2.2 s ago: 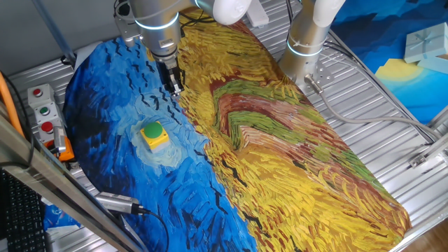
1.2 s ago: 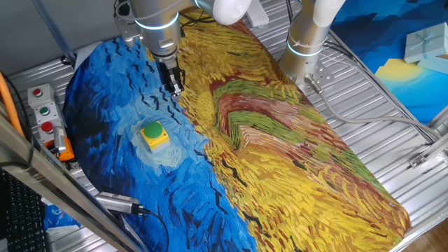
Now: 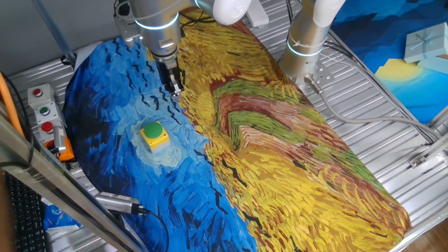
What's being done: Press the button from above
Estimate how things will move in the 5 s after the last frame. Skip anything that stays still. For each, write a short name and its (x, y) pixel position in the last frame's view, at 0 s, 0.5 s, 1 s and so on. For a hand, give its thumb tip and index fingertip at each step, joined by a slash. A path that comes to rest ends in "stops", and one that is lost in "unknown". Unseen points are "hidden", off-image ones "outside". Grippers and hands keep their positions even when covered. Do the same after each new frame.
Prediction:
human hand: outside (9, 213)/(22, 201) (5, 209)/(20, 191) outside outside outside outside outside outside outside outside

